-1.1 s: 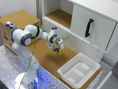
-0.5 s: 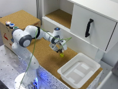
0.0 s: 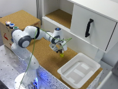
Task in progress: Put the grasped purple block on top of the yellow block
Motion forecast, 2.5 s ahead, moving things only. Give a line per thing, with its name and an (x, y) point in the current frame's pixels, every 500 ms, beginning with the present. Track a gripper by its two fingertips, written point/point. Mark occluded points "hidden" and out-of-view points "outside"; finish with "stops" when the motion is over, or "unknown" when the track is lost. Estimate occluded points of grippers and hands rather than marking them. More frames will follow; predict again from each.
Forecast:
gripper: (63, 50)/(61, 49) (63, 49)/(61, 48) (62, 49)/(61, 47) (65, 51)/(63, 50) (68, 53)/(66, 52) (66, 52)/(64, 51)

